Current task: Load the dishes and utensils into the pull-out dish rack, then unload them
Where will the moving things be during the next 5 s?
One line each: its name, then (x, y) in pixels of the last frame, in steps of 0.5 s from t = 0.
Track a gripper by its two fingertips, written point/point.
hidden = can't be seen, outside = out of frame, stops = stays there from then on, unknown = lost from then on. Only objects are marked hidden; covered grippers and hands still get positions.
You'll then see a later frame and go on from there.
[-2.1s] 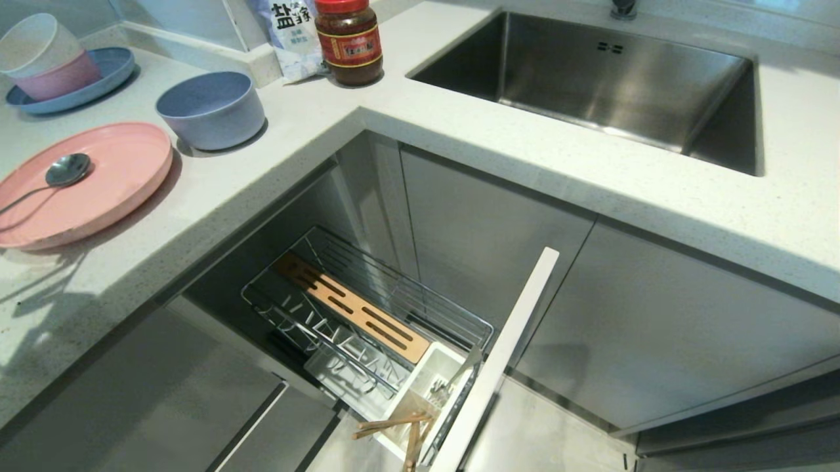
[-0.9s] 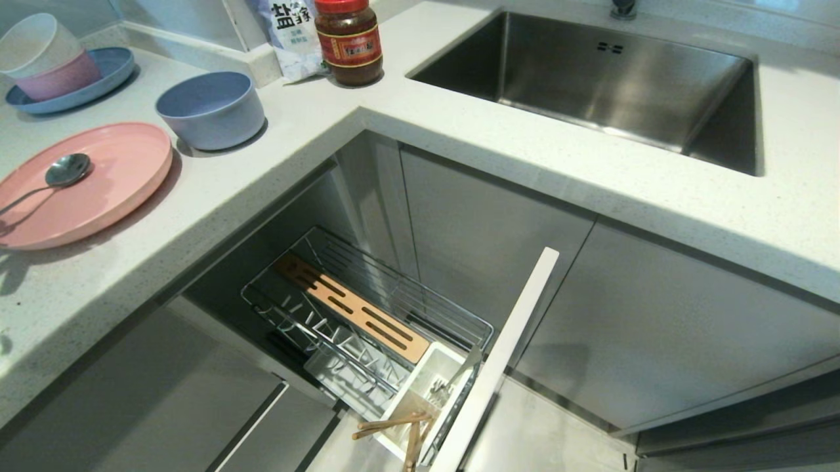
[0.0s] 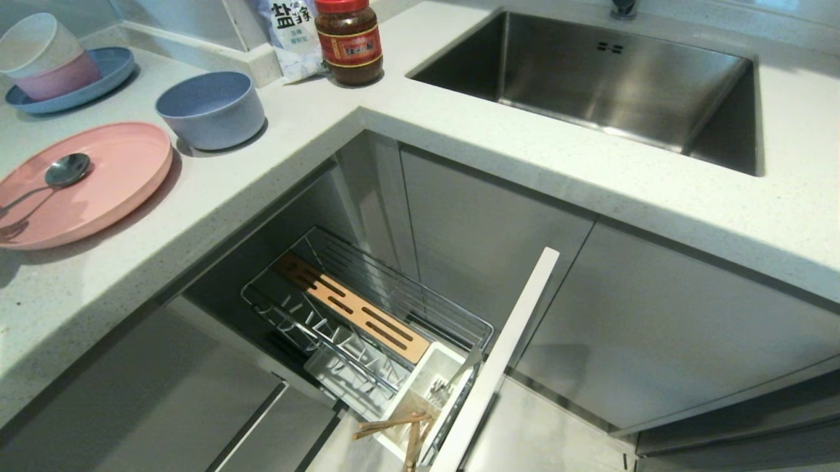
metal spoon: (33, 191) (33, 191) (33, 191) (33, 191) (33, 191) (33, 191) (33, 191) (41, 196) (47, 199) (36, 183) (41, 132)
robot's left gripper: outside outside/(19, 188) outside/(64, 197) outside/(86, 204) outside/(90, 205) outside/(91, 207) (4, 212)/(96, 209) (26, 212)/(70, 210) (47, 211)/(49, 211) (30, 195)/(33, 195) (19, 143)/(21, 142)

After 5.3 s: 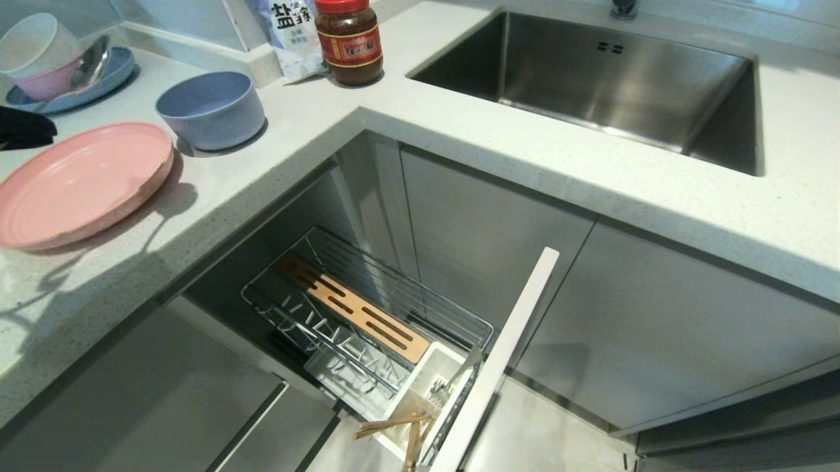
metal spoon: (43, 105) (148, 240) (267, 372) (327, 410) (344, 413) (356, 407) (377, 404) (389, 406) (397, 401) (401, 397) (405, 394)
robot's left gripper: (44, 127)/(45, 125) (161, 257)/(161, 256) (305, 380)/(307, 380) (350, 423)/(353, 423) (357, 417)/(359, 418) (363, 410)/(364, 412) (385, 409)/(386, 410) (396, 407)/(397, 409) (403, 404)/(405, 405) (406, 407)/(408, 408) (403, 402)/(410, 411)

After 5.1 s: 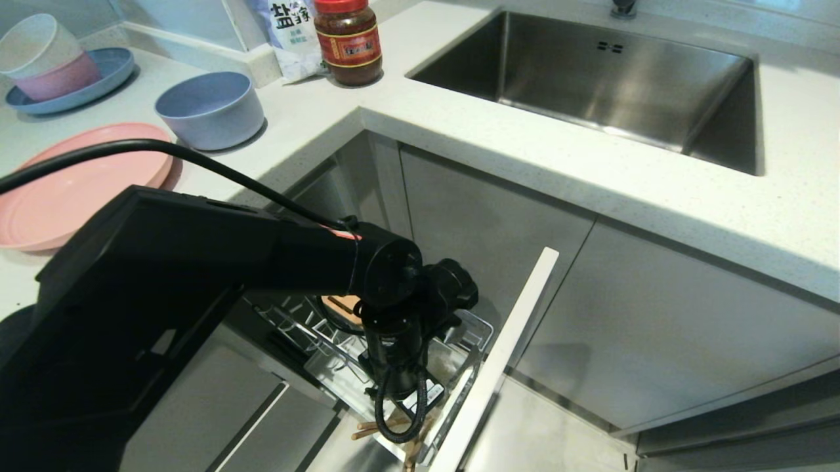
robot's left gripper: (399, 396)/(414, 415) (388, 376)/(423, 417) (375, 351)/(411, 392) (344, 336)/(345, 337) (245, 287)/(247, 288) (168, 175)/(169, 175) (113, 78)/(115, 78) (166, 103)/(168, 103) (177, 85)/(218, 86) (193, 90)/(259, 92) (219, 100)/(288, 100)

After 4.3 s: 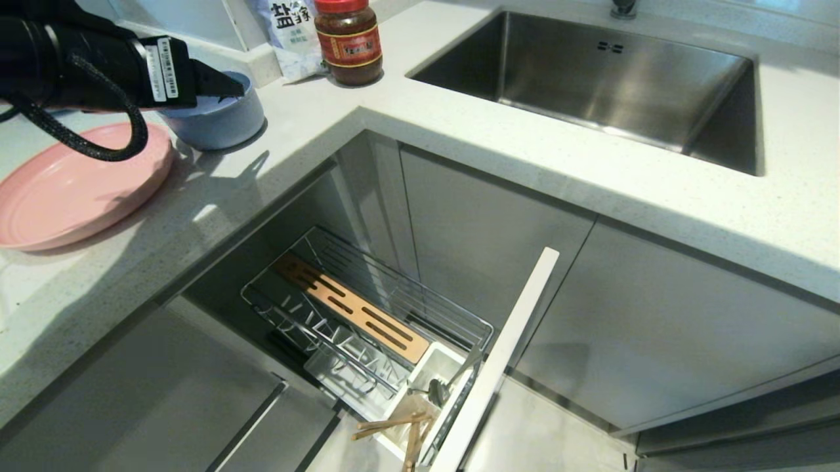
blue bowl: (211, 110) (211, 110) (211, 110) (209, 113) (200, 120) (153, 106) (74, 69) (72, 57) (210, 115) (338, 240) (369, 255)
pink plate: (79, 186) (79, 186) (79, 186) (71, 191) (63, 197) stops
robot's left gripper: (185, 89)/(246, 91) (211, 96)/(280, 96) (224, 105)/(294, 105) (247, 108)/(276, 108) (258, 107)/(261, 107) (200, 70)/(202, 70) (102, 26)/(104, 26) outside outside (378, 189)/(381, 187) (381, 180)/(382, 177)

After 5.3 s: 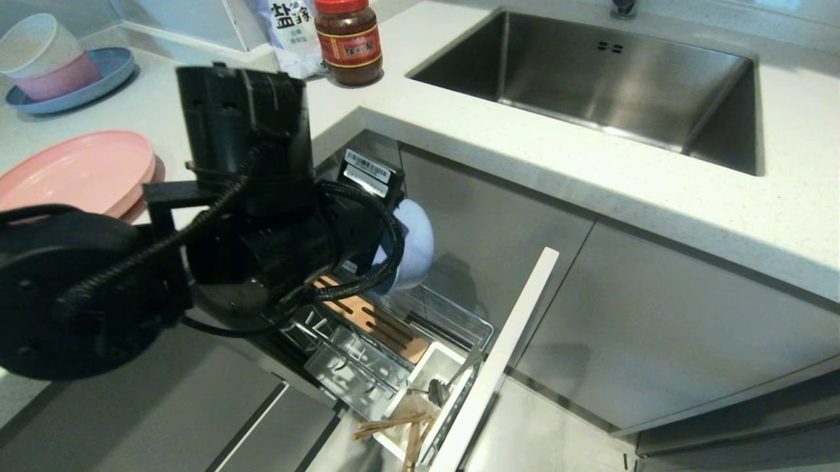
blue bowl: (394, 245) (409, 256) (412, 270) (412, 273) (412, 275) (412, 277) (412, 284) (413, 291) (414, 295) stops
robot's left gripper: (404, 194)/(405, 192) (415, 213)/(416, 211) (420, 232)/(420, 231) (421, 245)/(421, 244) (418, 243)/(418, 242) (417, 244)/(417, 243) (418, 254)/(418, 253) (419, 262)/(420, 261) (421, 268)/(421, 266) (410, 289)/(418, 263) (392, 298)/(407, 253)

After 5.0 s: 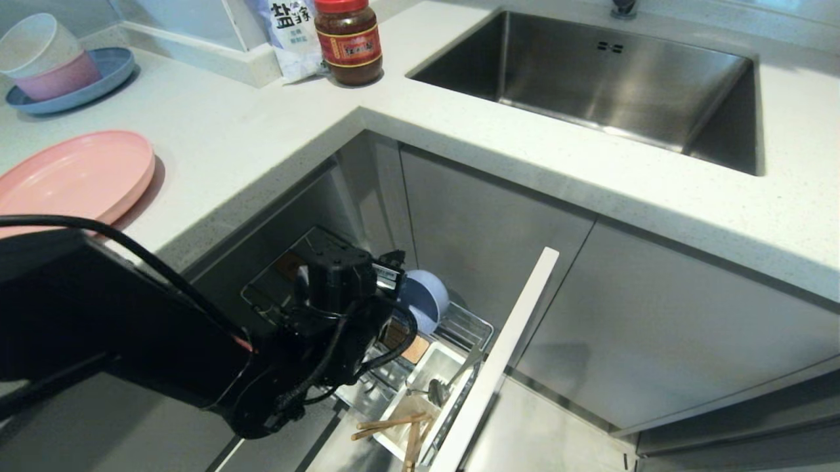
robot's left gripper: (392, 298)/(407, 253) (377, 311)/(393, 272) (367, 228)/(368, 227) (208, 132)/(209, 131) (28, 98)/(30, 97) (70, 121)/(72, 121) (72, 133)/(133, 128) (80, 152)/(176, 144) (91, 163)/(194, 155) (95, 164)/(194, 157) (139, 159)/(154, 158)

